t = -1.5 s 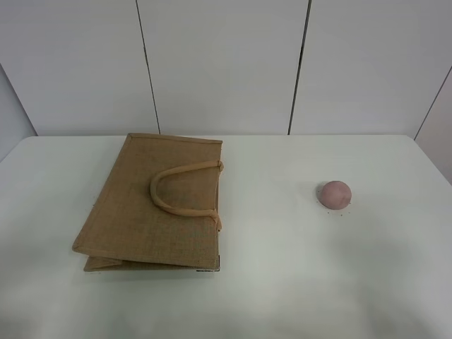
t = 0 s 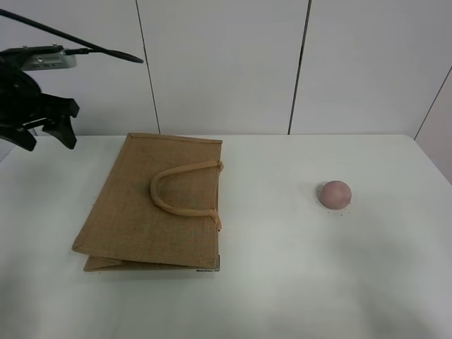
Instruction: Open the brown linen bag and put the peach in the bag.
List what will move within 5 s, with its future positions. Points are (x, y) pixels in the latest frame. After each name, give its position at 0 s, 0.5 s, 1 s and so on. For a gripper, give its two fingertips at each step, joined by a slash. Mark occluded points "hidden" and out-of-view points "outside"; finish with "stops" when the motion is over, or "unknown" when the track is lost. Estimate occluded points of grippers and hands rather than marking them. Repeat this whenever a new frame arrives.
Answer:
brown linen bag: (157, 203) (157, 203) (157, 203) (157, 203) (157, 203) (157, 202) (157, 200) (157, 185) (160, 179) stops
left gripper: (32, 150)/(73, 148) (72, 166)/(109, 165) (112, 182)/(145, 182) (146, 195)/(173, 196) (151, 198)/(164, 199) (153, 176)/(160, 178) (147, 122)/(155, 123) (123, 58)/(134, 60) (112, 44)/(123, 46) (105, 37)/(117, 39) (105, 37)/(117, 39)
right gripper: outside outside outside outside outside outside outside outside outside (387, 178)/(449, 177) (326, 171)/(369, 168)

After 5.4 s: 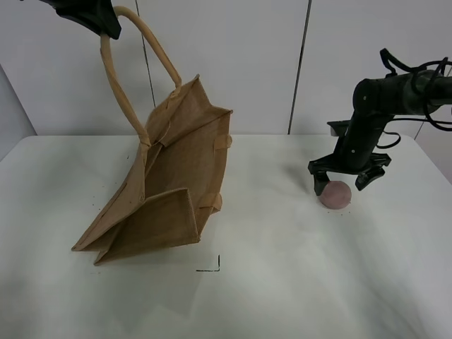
pink peach: (335, 195) (335, 195) (332, 168) (280, 102) (203, 118) (181, 152) (181, 160) (177, 163) (166, 173) (161, 178) (162, 179)
right gripper: (318, 195)/(359, 190) (314, 201)/(352, 197) (324, 168)/(332, 162) (271, 103)/(282, 94) (194, 118)/(206, 109) (174, 151)/(184, 144) (173, 160)/(184, 152) (164, 167)/(179, 159) (168, 165)/(192, 153) (213, 154)/(246, 142) (282, 144)/(322, 136)

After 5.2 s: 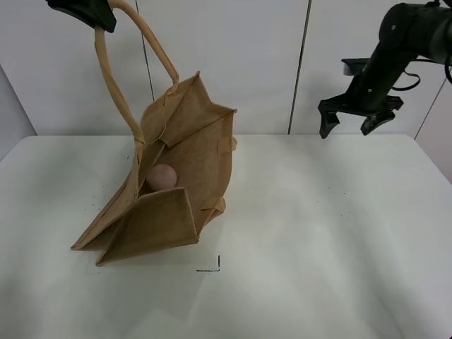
brown linen bag: (164, 177) (164, 177) (164, 177) (164, 177) (164, 177) (164, 177) (173, 188) (179, 205) (180, 211) stops
left gripper: (99, 30)/(112, 32) (99, 30)/(112, 32) (99, 30)/(112, 32) (99, 30)/(112, 32) (99, 30)/(112, 32) (99, 30)/(112, 32) (114, 50)/(126, 52) (156, 125)/(165, 127) (161, 158)/(186, 159) (135, 149)/(167, 152) (87, 147)/(121, 146)
right gripper: (323, 138)/(364, 135) (345, 148)/(390, 147) (400, 218)/(451, 215) outside outside outside outside outside outside outside outside

